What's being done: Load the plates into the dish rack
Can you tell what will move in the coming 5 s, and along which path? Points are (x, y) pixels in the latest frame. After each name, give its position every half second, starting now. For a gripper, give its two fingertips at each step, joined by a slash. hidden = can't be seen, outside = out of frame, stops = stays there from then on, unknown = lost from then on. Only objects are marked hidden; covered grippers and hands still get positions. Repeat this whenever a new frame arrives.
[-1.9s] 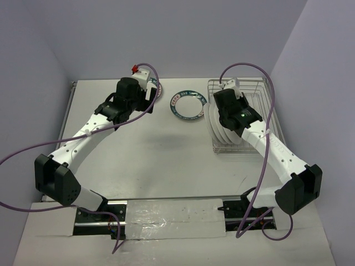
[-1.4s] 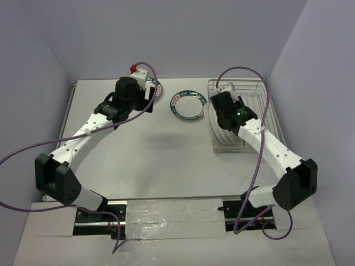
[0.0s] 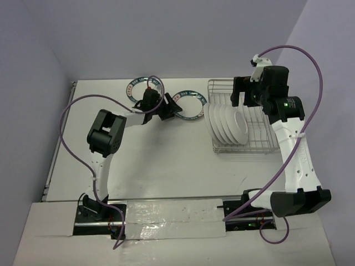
white plate with green lettered rim: (189, 105) (190, 103) (174, 96) (176, 104) (180, 111) (202, 107) (263, 95) hidden (244, 113) (241, 117) (239, 119)
robot's left gripper: (174, 115)/(182, 110) (177, 109)/(177, 109) (154, 91)/(154, 91) (156, 102)/(156, 102) (162, 108)/(162, 108) (147, 97)/(159, 98) (128, 91)/(145, 89) (124, 96)/(142, 94) (124, 100)/(142, 98) stops
robot's right gripper: (232, 97)/(254, 95) (229, 97)/(250, 96) (212, 95)/(231, 91) (194, 98)/(211, 92) (195, 104)/(197, 103) (217, 97)/(218, 97) (283, 96)/(284, 96) (270, 104)/(271, 104) (259, 106)/(260, 105) (256, 108)/(257, 108) (256, 111)/(256, 110)

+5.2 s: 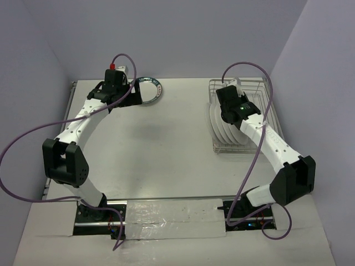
white plate with green lettered rim: (144, 90) (144, 90) (144, 90) (144, 90) (144, 90) (145, 90) (147, 87) (155, 88) (175, 112) (185, 119) (187, 119)
robot's left gripper: (124, 104)/(142, 101) (124, 105)/(141, 103) (114, 110)/(129, 104) (121, 110)/(130, 101) (130, 101)/(134, 94) (134, 97)/(136, 93) (134, 97)/(134, 97) (134, 80)/(134, 80) (163, 105)/(163, 105) (170, 108)/(170, 108) (171, 106)/(171, 107)
robot's right gripper: (255, 111)/(256, 111) (245, 117)/(253, 113) (229, 115)/(245, 109) (231, 96)/(253, 93) (229, 96)/(250, 94) (230, 95)/(250, 94) (227, 95)/(247, 94) (221, 92)/(240, 89) (200, 103)/(217, 94) (201, 110)/(214, 102) (203, 113)/(203, 113)

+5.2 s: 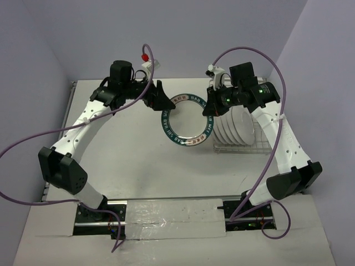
white plate with green lettered rim: (187, 120) (235, 95) (270, 89) hidden (254, 114) (251, 117) (247, 121) (246, 124) (248, 125) stops
robot's left gripper: (167, 100)/(175, 106) (143, 85)/(155, 85) (134, 89)/(149, 86) (136, 96)/(151, 92) (135, 99)/(150, 95) (134, 100)/(150, 96) (134, 100)/(149, 96) (134, 100)/(149, 96) (135, 101)/(150, 97) (132, 101)/(147, 100) (108, 93)/(126, 93)
robot's right gripper: (204, 113)/(205, 112) (251, 96)/(252, 96) (286, 93)/(287, 93) (273, 109)/(274, 109) (270, 111)/(271, 111) (265, 113)/(266, 113) (263, 116)/(263, 116) (260, 118)/(262, 117) (245, 121)/(260, 116) (221, 96)/(244, 91) (203, 85)/(222, 83)

